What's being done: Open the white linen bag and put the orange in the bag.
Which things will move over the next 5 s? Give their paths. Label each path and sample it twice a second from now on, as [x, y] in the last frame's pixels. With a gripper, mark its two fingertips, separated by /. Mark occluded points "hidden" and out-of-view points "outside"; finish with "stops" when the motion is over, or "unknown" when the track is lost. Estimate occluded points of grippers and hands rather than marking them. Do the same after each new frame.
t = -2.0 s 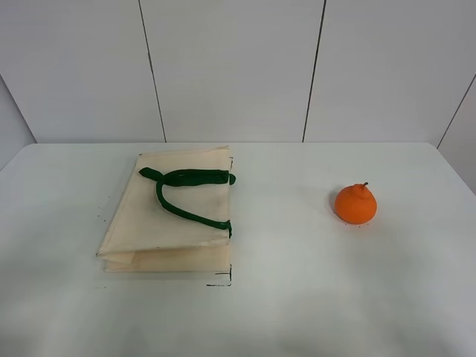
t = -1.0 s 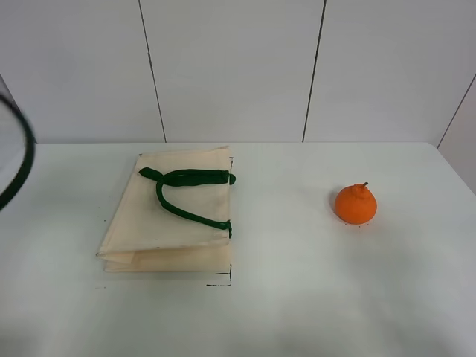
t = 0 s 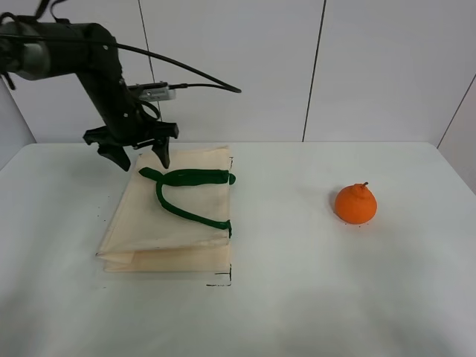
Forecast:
white linen bag with green handles: [173, 210] [173, 211] [173, 211] [172, 209] [169, 203] [169, 189] [182, 185] stops
orange: [356, 204] [356, 204] [356, 204] [356, 204] [356, 204] [356, 204] [356, 204] [356, 204] [356, 204] [352, 192] [315, 139]
left gripper: [126, 171]/[167, 168] [137, 187]/[170, 184] [147, 203]/[173, 201] [148, 185]/[166, 183] [136, 123]/[147, 124] [127, 65]/[136, 66] [134, 47]/[142, 48] stops
right gripper: outside outside outside outside outside outside outside [381, 177]/[434, 175] [346, 196]/[385, 191] [348, 195]/[367, 186] [312, 143]/[332, 134]

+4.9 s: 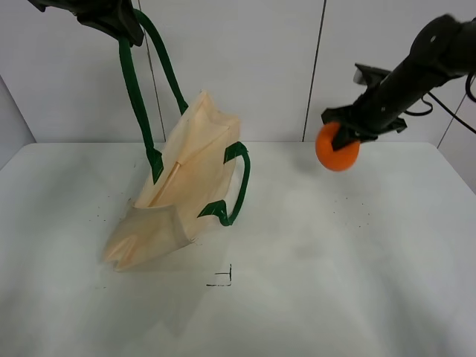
orange: [338, 147] [245, 117] [215, 160] [195, 154] [196, 150] [198, 160] [180, 193] [175, 204] stops
right gripper: [335, 150]/[355, 141] [242, 123]/[262, 111] [213, 167]/[228, 153] [192, 161]/[211, 150] [193, 158]/[210, 146] [194, 168]/[211, 155] [189, 178]/[222, 168] [235, 184]/[276, 165] [315, 161]/[358, 154] [352, 155]/[396, 153] [397, 178]/[446, 173]

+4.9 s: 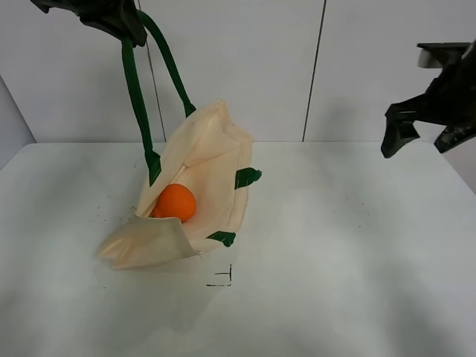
white linen bag with green handles: [186, 190] [186, 190] [186, 190] [190, 205] [195, 219] stops
left gripper: [135, 45]/[143, 46] [135, 45]/[143, 46] [135, 45]/[143, 46] [148, 107]/[167, 107] [161, 169]/[191, 169] [132, 172]/[171, 178] [59, 178]/[100, 172] [27, 218]/[51, 211] [0, 251]/[10, 245] outside outside
right gripper: [386, 158]/[441, 152] [453, 283]/[475, 281] outside outside outside outside outside outside outside outside outside

